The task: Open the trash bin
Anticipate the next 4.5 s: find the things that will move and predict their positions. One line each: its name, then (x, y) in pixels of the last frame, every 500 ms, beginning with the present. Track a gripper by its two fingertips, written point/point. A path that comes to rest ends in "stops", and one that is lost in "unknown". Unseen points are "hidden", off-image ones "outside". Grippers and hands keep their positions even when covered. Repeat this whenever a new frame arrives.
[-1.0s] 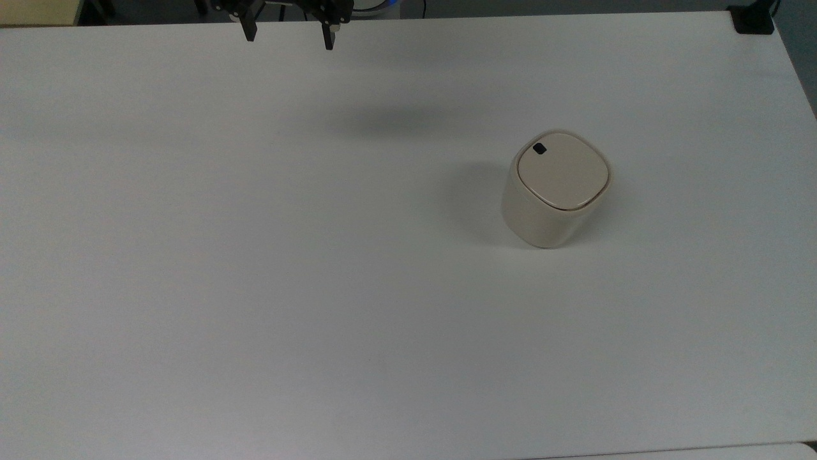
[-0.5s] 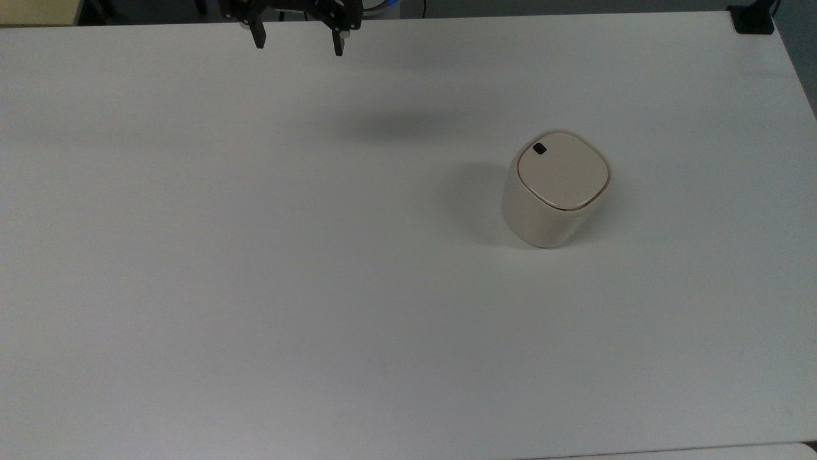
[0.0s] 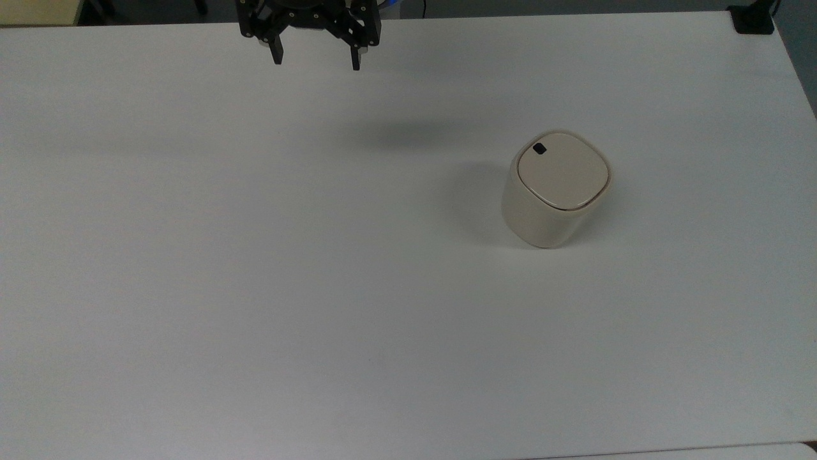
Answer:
gripper: (283, 60)/(354, 65) (282, 64)/(353, 69) (284, 65)/(355, 70) (312, 79)/(383, 66) (417, 96)/(474, 70) (502, 111)/(512, 104) (544, 132)/(544, 132) (546, 159)/(546, 158) (537, 133)/(538, 133) (401, 16)/(429, 6)

